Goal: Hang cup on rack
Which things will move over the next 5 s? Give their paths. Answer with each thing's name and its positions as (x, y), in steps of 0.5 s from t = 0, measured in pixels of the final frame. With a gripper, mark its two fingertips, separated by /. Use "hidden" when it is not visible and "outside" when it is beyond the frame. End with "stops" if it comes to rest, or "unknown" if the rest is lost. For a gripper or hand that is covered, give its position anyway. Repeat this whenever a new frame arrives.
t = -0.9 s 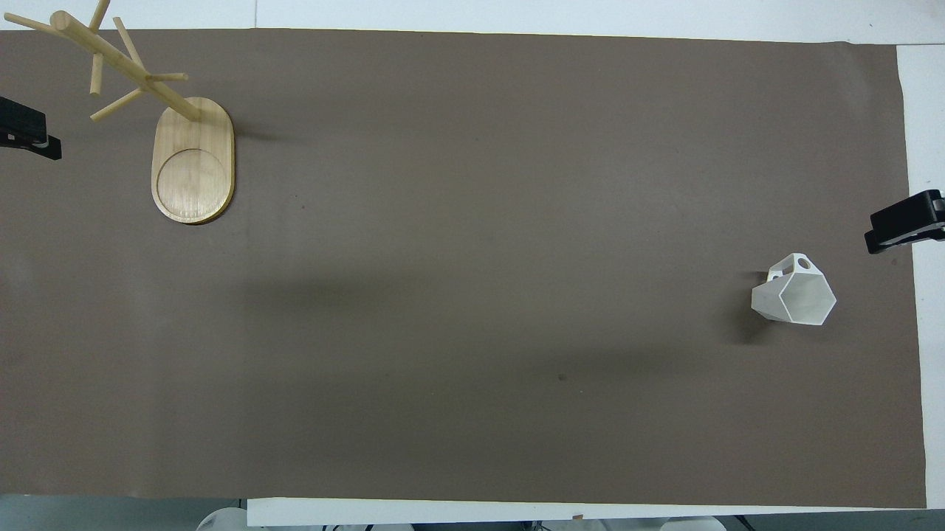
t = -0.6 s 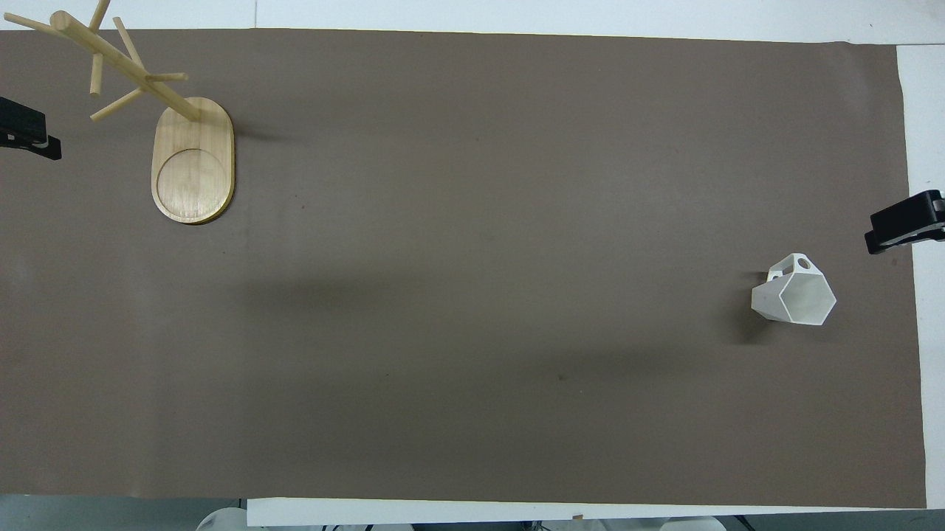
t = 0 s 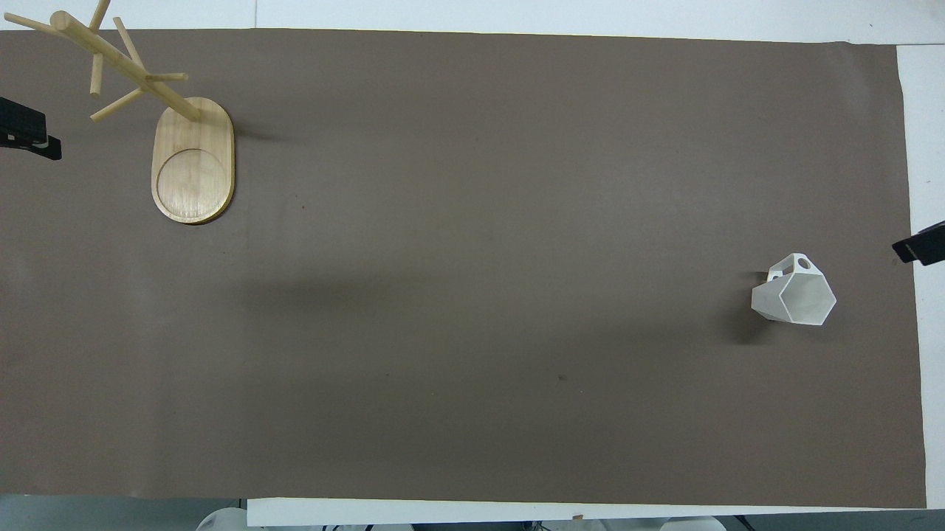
white faceted cup: (794, 292) (794, 292) (794, 292) (794, 292) (794, 292) (794, 292) (785, 294) (698, 234) (581, 170) (472, 155) (439, 159)
robot's left gripper: (46, 149)/outside (46, 149)/outside (46, 149)/outside (46, 149)/outside (46, 149)/outside (47, 149)/outside (48, 149)/outside (47, 149)/outside (123, 144)/(40, 158) (363, 184)/(289, 203) (417, 172)/(349, 194)
robot's right gripper: outside/(903, 250) (944, 195)/(936, 251) (856, 256)/(862, 310) (807, 274)/(811, 327) (795, 275)/(798, 328) (784, 273)/(787, 326) (765, 280)/(769, 324) (701, 224)/(706, 270) (554, 150)/(549, 197) (448, 142)/(435, 188) (438, 149)/(426, 195)

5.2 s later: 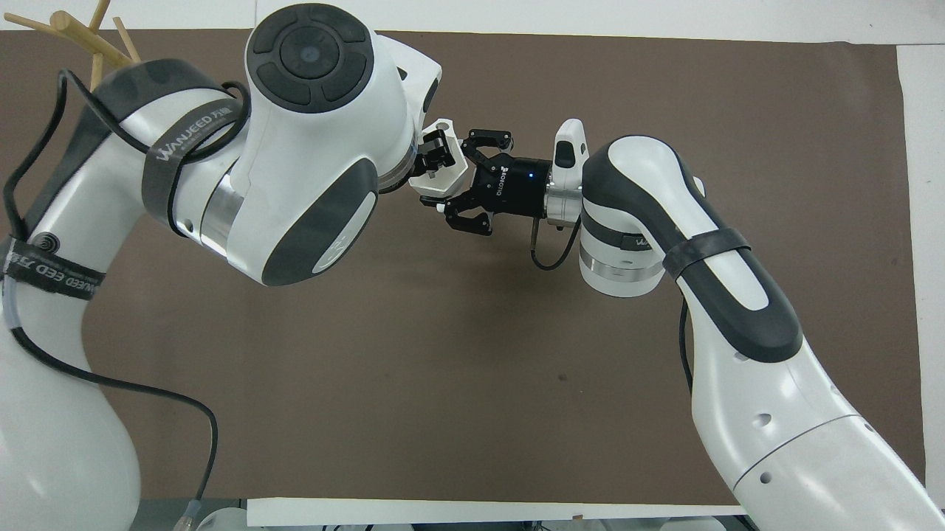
white faceted cup: (439, 161) (439, 162) (438, 157) (413, 132) (356, 99) (282, 87) (242, 100) (203, 92) (186, 99) stops
robot's left gripper: (423, 167)/(357, 189) (433, 172)/(399, 184) (414, 175)/(409, 176) (387, 144)/(385, 146) (323, 95)/(321, 98) (250, 122)/(248, 125) (221, 124)/(220, 126) (185, 119)/(184, 121) (159, 123)/(157, 127) (130, 105)/(106, 147) (74, 145)/(6, 174)
robot's right gripper: (436, 151)/(423, 196) (435, 152)/(422, 197) (440, 149)/(427, 194) (464, 133)/(447, 188) (644, 140)/(643, 199) (849, 179)/(848, 242) (933, 180)/(883, 226) outside/(901, 236) outside/(868, 243) stops

